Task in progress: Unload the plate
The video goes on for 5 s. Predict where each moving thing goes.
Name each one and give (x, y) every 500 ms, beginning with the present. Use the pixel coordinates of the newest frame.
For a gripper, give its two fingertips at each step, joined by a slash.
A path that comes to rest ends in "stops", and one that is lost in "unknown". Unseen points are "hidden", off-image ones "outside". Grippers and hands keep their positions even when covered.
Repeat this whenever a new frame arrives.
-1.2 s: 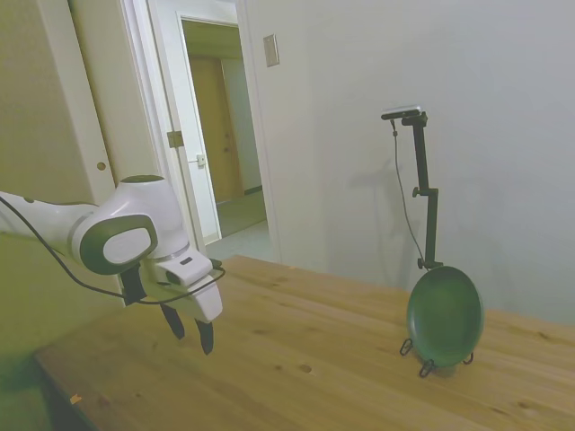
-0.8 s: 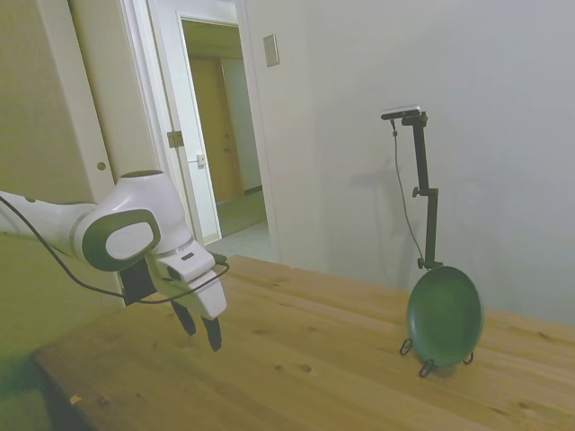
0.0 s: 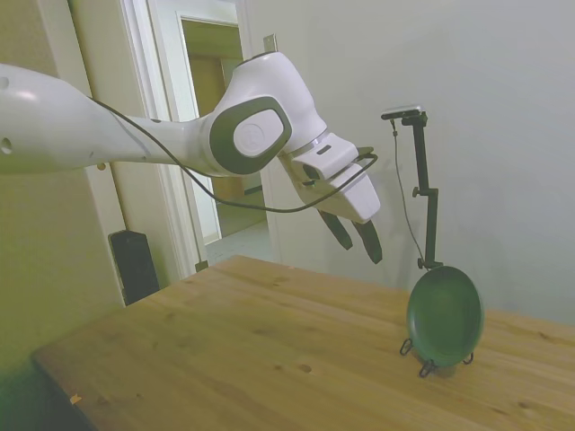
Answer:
green plate: (445, 316) (445, 316) (445, 316) (445, 316) (445, 316) (445, 316) (445, 316) (446, 313) (447, 309) (448, 305) (401, 271)
robot gripper: (348, 250)/(376, 263) (386, 238)/(423, 245) (441, 249)/(493, 248) (451, 261)/(503, 259) (442, 272)/(491, 274) (454, 288)/(506, 286) (458, 294)/(510, 291) (465, 294)/(504, 292) (472, 292)/(494, 291) (479, 290)/(485, 291) (432, 256)/(438, 259)

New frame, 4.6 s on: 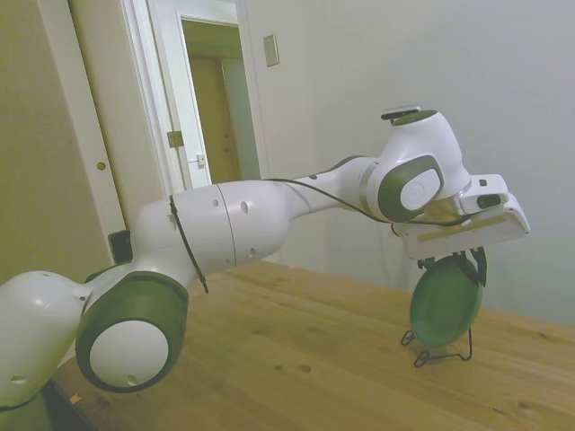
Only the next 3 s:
green plate: (446, 301) (390, 263) (341, 277) (328, 304) (331, 315) (338, 320) (340, 321)
robot gripper: (478, 286)/(484, 286) (420, 249)/(426, 252) (366, 270)/(371, 272) (353, 307)/(357, 309) (357, 320)/(362, 325) (358, 318)/(370, 324) (339, 283)/(358, 292)

